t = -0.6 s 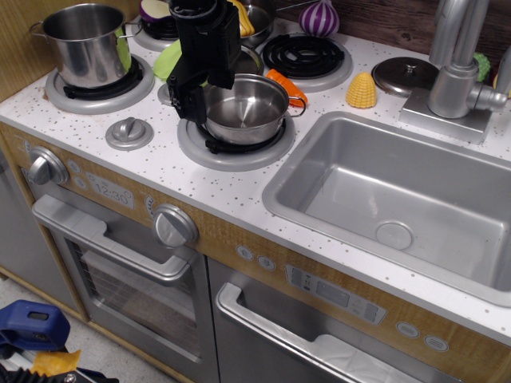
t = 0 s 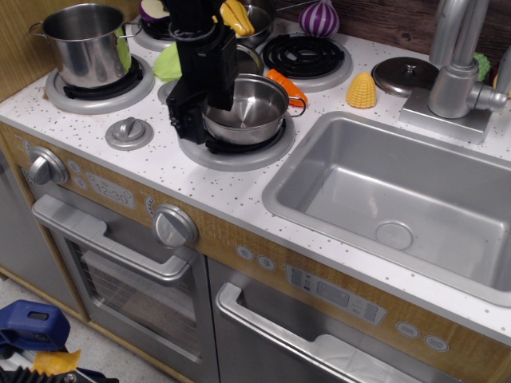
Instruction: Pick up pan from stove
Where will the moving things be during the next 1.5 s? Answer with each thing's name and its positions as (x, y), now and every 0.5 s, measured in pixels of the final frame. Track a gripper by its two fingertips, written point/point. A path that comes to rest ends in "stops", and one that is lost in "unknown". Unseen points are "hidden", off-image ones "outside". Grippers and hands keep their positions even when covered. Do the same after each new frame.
small steel two-handled pan: (243, 110) (239, 110) (223, 110) (235, 95)
black robot gripper: (196, 143)/(222, 109) (197, 145)/(218, 115) (204, 148)/(212, 130) (208, 133)/(216, 114)

